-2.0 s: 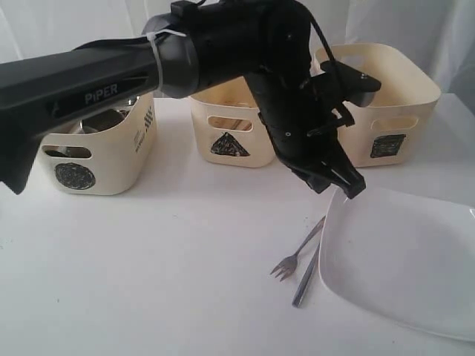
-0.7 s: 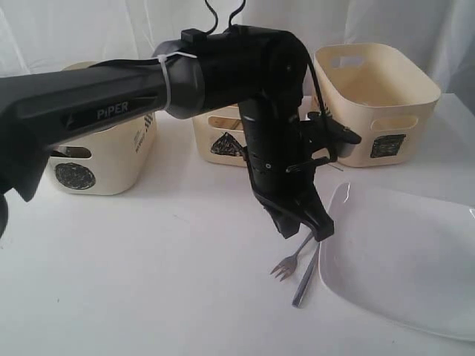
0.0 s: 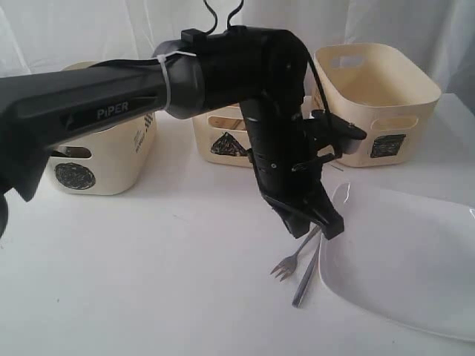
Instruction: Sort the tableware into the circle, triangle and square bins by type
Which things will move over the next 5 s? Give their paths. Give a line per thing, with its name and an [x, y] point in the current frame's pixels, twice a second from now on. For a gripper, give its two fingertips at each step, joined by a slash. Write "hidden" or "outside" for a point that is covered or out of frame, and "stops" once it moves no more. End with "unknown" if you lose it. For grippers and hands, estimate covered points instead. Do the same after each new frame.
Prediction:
small metal fork: [301, 246] [301, 246] [301, 246] [301, 246] [301, 246] [301, 246] [301, 246] [301, 246] [301, 246] [300, 245] [291, 241]
robot's left gripper: [306, 228]/[311, 232] [334, 212]/[340, 216] [329, 212]/[335, 216] [302, 176]/[308, 180] [293, 195]/[318, 208] [296, 198]/[330, 215] [292, 216]/[326, 233] [295, 219]/[329, 235] [293, 229]/[326, 245] [293, 232]/[325, 248] [297, 239]/[316, 249]

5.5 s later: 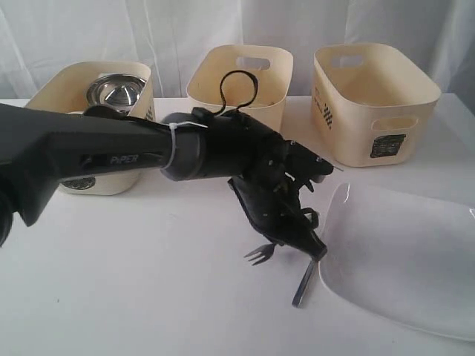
small metal fork: [282, 237] [269, 200] [304, 62] [286, 64] [276, 63] [272, 63] hidden hidden hidden hidden hidden
robot's left gripper: [289, 235]/[294, 239] [276, 192]/[282, 196] [307, 62]/[313, 65] [290, 65]/[295, 68] [278, 62]/[282, 65] [270, 61]/[286, 69] [253, 65]/[272, 72] [256, 89]/[276, 97] [253, 152]/[274, 163] [273, 210]/[296, 223] [275, 250]/[299, 261]

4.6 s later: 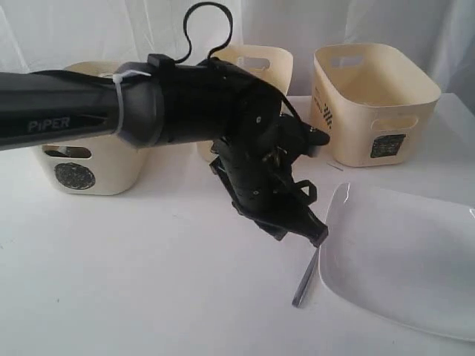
metal table knife: [315, 257] [315, 257] [315, 257] [315, 257] [315, 257] [314, 257] [309, 257] [304, 258] [302, 257] [307, 254] [310, 251]
robot's left gripper: [272, 219]/[295, 231] [287, 253]/[312, 263] [288, 275]/[326, 291] [290, 282]/[330, 298] [292, 287]/[332, 304] [298, 294]/[322, 305] [285, 298]/[307, 311] [257, 297]/[274, 308] [241, 292]/[259, 304] [261, 259]/[300, 282] [265, 265]/[305, 287]

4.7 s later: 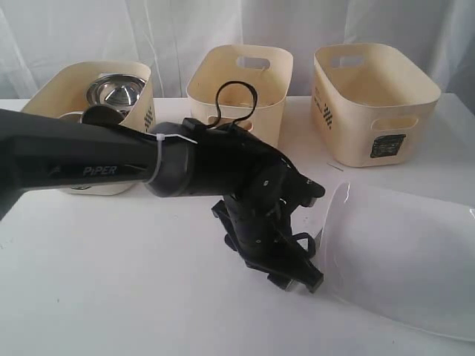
metal table knife: [309, 253] [311, 250] [312, 248] [306, 251] [264, 272] [256, 271] [256, 271] [256, 271] [256, 271] [253, 269] [251, 255]
robot's left gripper: [261, 259]/[299, 282] [272, 260]/[313, 281] [281, 261]/[320, 281] [281, 279]/[293, 287] [226, 303]/[237, 312] [224, 289]/[250, 307] [248, 257]/[278, 275] [247, 252]/[276, 270] [244, 263]/[273, 281] [252, 269]/[265, 277] [251, 261]/[262, 266]

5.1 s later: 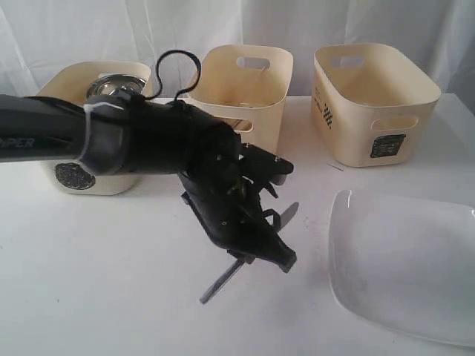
metal table knife: [250, 252] [284, 146] [284, 95] [284, 44] [298, 43] hidden hidden hidden hidden hidden hidden
robot's left gripper: [252, 250]/[263, 256] [280, 146]/[291, 152] [302, 72]/[311, 78] [296, 23]/[306, 29] [300, 53]/[309, 59] [294, 53]/[302, 59] [285, 66]/[294, 71] [274, 75]/[291, 83] [282, 93]/[302, 101] [295, 174]/[317, 183] [326, 219]/[376, 230]

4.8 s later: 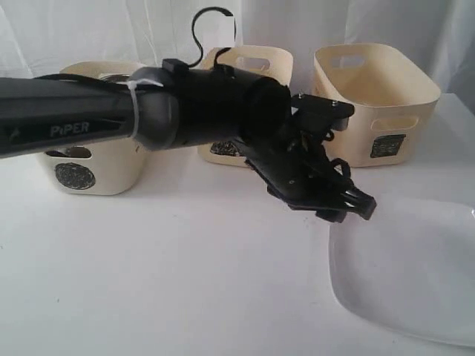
white square plate: [416, 266] [416, 266] [416, 266] [416, 266] [416, 266] [410, 270] [395, 262] [376, 216] [355, 164] [348, 126] [340, 107]
robot's left gripper: [314, 201]/[358, 213] [327, 241]/[376, 251] [326, 254]/[375, 263] [328, 265]/[376, 272] [330, 273]/[378, 277] [346, 274]/[359, 276] [327, 199]/[335, 201] [326, 135]/[333, 137] [321, 89]/[328, 91] [322, 41]/[329, 44] [319, 29]/[325, 33]

